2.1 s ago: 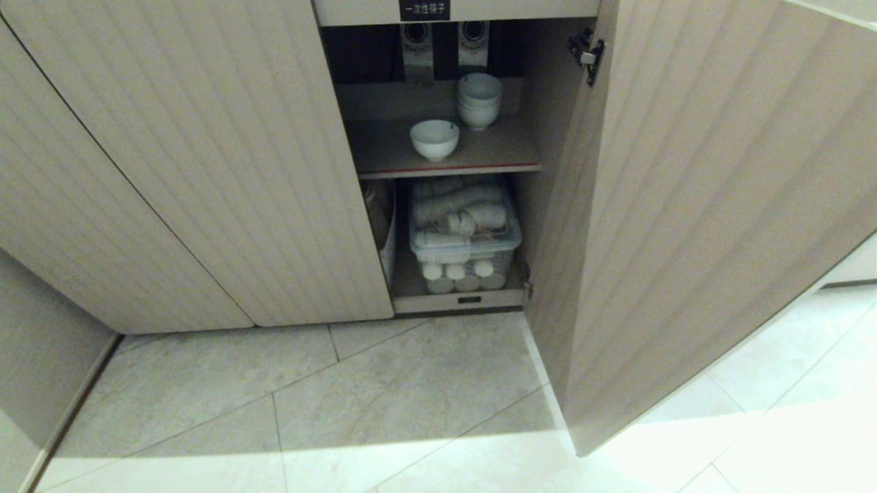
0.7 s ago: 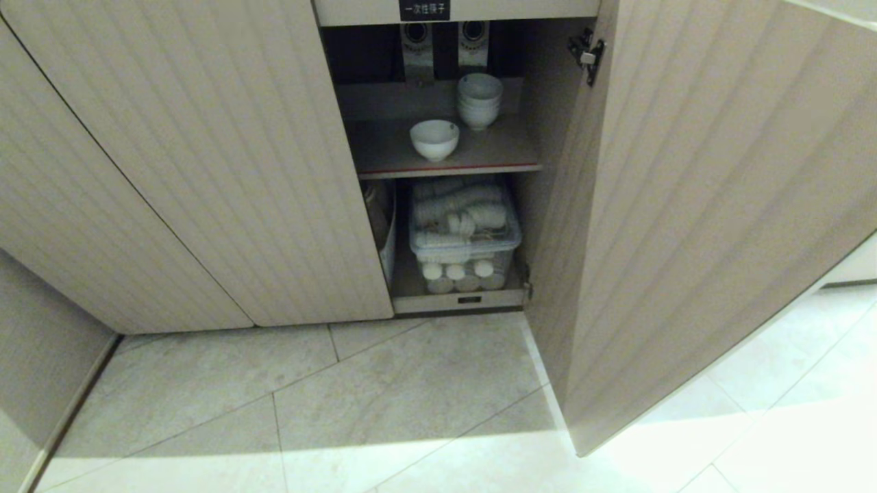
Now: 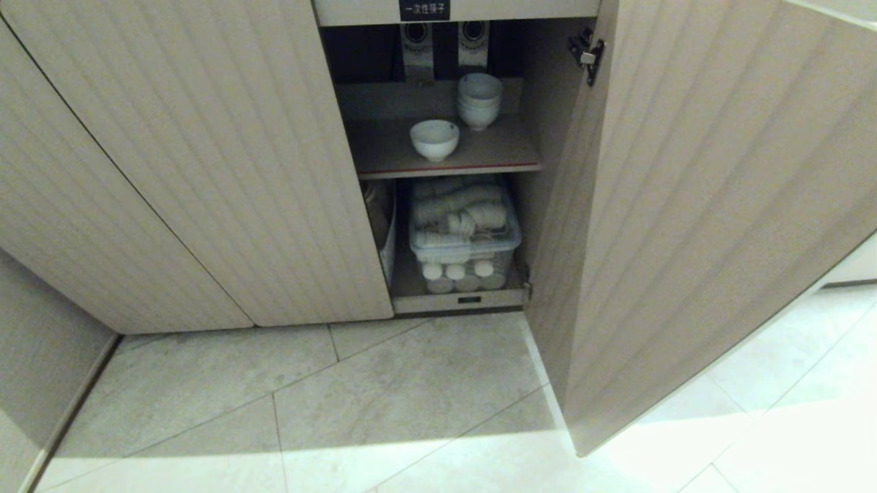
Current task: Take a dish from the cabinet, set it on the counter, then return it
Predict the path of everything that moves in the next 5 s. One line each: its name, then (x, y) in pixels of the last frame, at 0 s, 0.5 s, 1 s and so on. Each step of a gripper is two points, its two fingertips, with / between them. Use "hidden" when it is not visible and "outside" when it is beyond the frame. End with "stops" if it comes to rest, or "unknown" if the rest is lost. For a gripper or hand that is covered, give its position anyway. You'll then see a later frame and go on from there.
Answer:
white bowl: (434, 138) (449, 139) (486, 140) (529, 140) (548, 140) (555, 140) (563, 141) (571, 153) (579, 168) (594, 195) (618, 236)

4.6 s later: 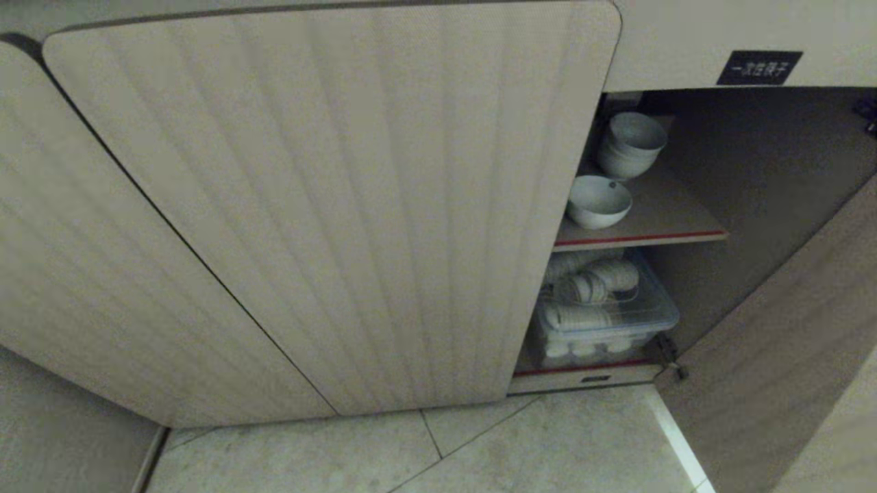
white bowl: (598, 201) (623, 245) (631, 257) (637, 266) stops

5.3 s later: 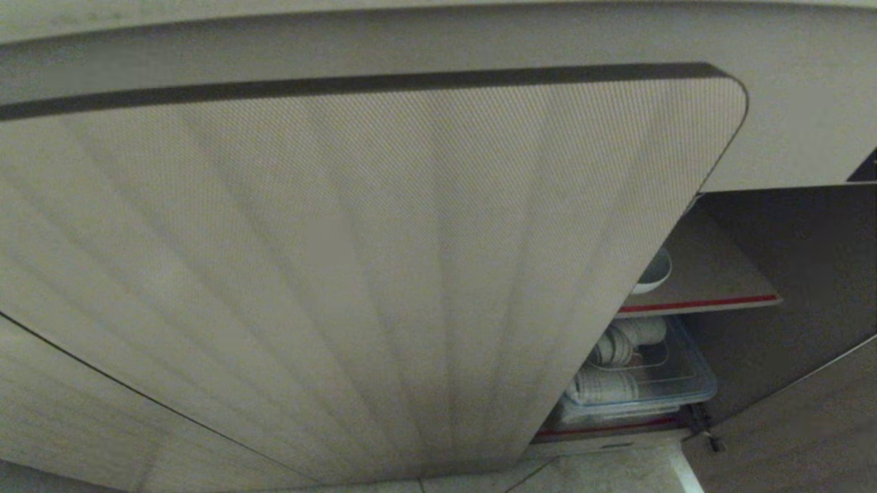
robot's right gripper: outside outside (812, 486)/(815, 485) (774, 454)/(776, 452) (753, 340)/(755, 339) (734, 313)/(736, 313) (713, 300)/(715, 300) (702, 313)/(703, 314) (689, 307)/(690, 308) (680, 298)/(681, 298) (668, 286)/(680, 288)

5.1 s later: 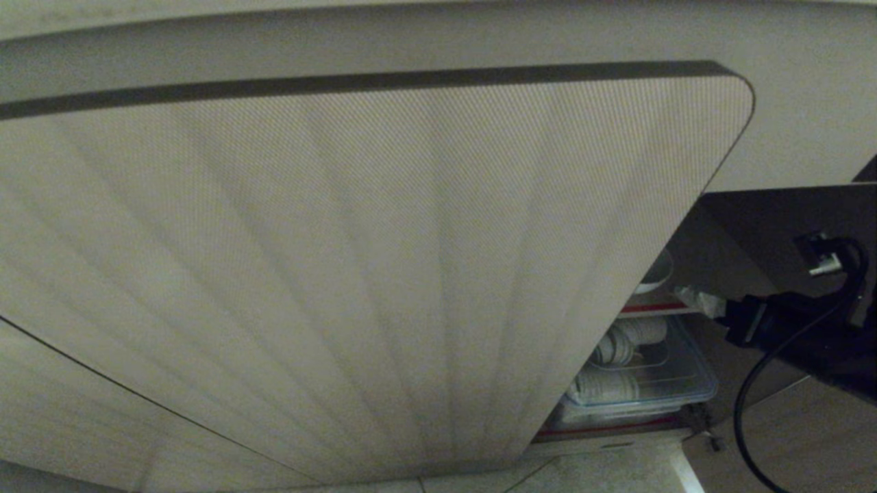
robot's right gripper: (664, 285)/(682, 289) (656, 277)/(686, 283) (647, 270)/(682, 277) (639, 272)/(676, 277) (625, 264)/(669, 265) (621, 258)/(666, 260) (617, 253)/(663, 255) (613, 244)/(657, 247) (608, 251)/(652, 253) (605, 262)/(650, 264) (604, 254)/(649, 257)

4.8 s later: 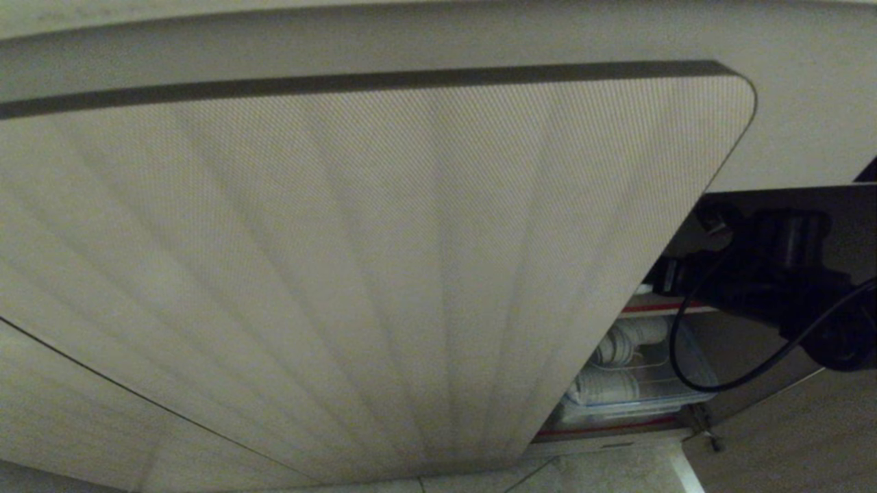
robot's right gripper: (605, 258)/(650, 260) (603, 250)/(647, 253) (600, 254)/(644, 258) (599, 265)/(643, 270) (597, 264)/(641, 271) (593, 253)/(636, 260) (591, 244)/(633, 255) (590, 245)/(633, 255) stops

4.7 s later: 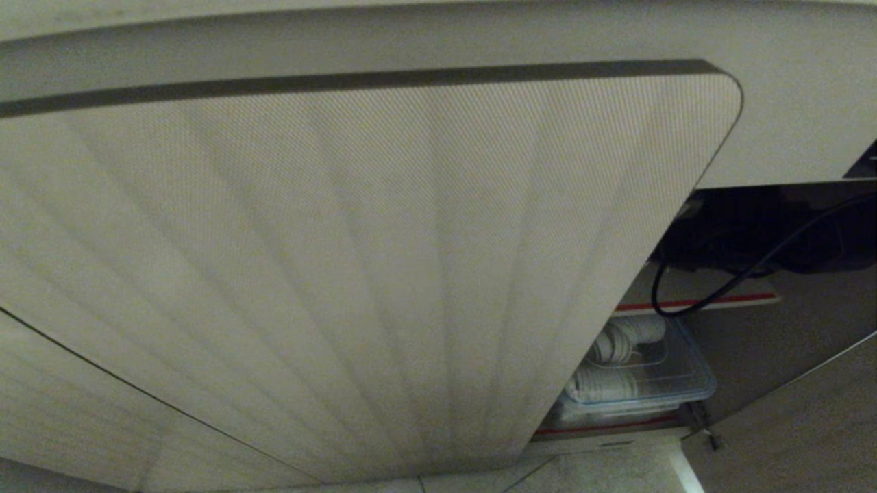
robot's right gripper: (587, 245)/(628, 257) (588, 248)/(629, 261) (588, 247)/(629, 259) (588, 239)/(628, 249) (584, 238)/(624, 246) (585, 238)/(625, 247) (586, 238)/(626, 246) (601, 239)/(616, 243) (608, 237)/(611, 238) (610, 240)/(613, 241) (618, 253)/(621, 254)

